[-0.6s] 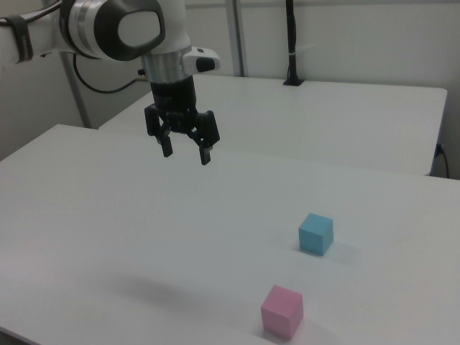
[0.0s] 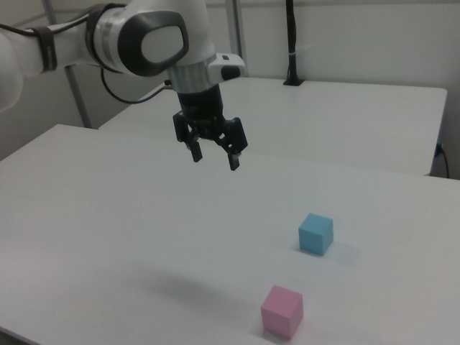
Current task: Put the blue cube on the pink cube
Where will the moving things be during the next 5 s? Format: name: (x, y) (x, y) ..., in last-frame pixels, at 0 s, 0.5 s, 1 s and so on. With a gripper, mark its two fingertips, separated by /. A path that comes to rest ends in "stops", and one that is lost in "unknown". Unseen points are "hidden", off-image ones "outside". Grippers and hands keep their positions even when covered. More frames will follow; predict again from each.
blue cube: (316, 234) (316, 234) (316, 234) (316, 234) (305, 242) (292, 253) (279, 263) (280, 272) (286, 282) (285, 283) (282, 283)
gripper: (235, 168)/(201, 161) (303, 198)/(271, 192) (329, 226)/(298, 220) (334, 233)/(306, 227) (325, 211)/(307, 205) (303, 212)/(280, 205) (291, 254)/(268, 247) (307, 280)/(283, 275) (303, 279)/(278, 276) (300, 276)/(275, 272) (305, 275)/(263, 268)

